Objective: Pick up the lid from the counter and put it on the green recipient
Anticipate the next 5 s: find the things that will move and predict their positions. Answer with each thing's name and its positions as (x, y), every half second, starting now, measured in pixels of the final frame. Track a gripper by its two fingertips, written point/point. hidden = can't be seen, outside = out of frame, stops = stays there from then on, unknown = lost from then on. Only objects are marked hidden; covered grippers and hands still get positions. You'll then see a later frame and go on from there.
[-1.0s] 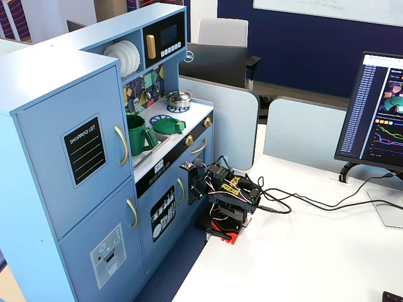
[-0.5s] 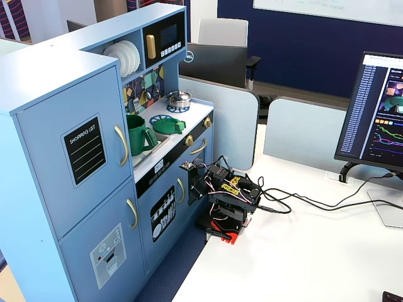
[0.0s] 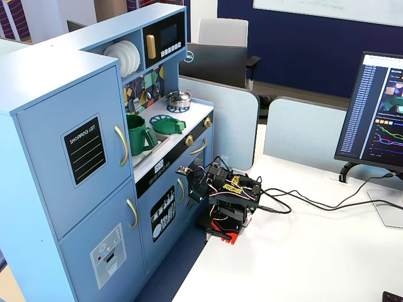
green lid: (169, 126) (169, 126) (169, 126) (169, 126) (169, 126) (169, 125) (158, 109) (143, 109) (135, 114) (133, 117) (133, 120)
black robot gripper: (186, 209)/(188, 208) (191, 196)/(193, 194) (185, 146)/(188, 145) (173, 128)/(178, 125) (169, 128)/(178, 124) (175, 125)/(178, 123) (166, 110)/(170, 108) (152, 109)/(156, 106) (144, 112)/(148, 109) (141, 115)/(146, 111) (139, 119)/(146, 113)

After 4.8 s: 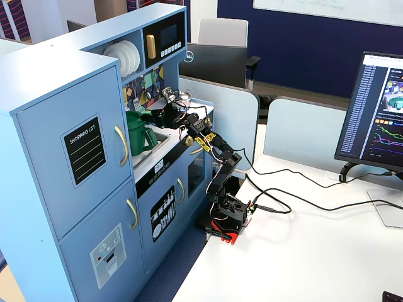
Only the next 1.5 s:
black robot gripper: (140, 117)/(145, 113) (139, 121)/(147, 113) (154, 142)/(160, 136) (167, 159)/(171, 154)

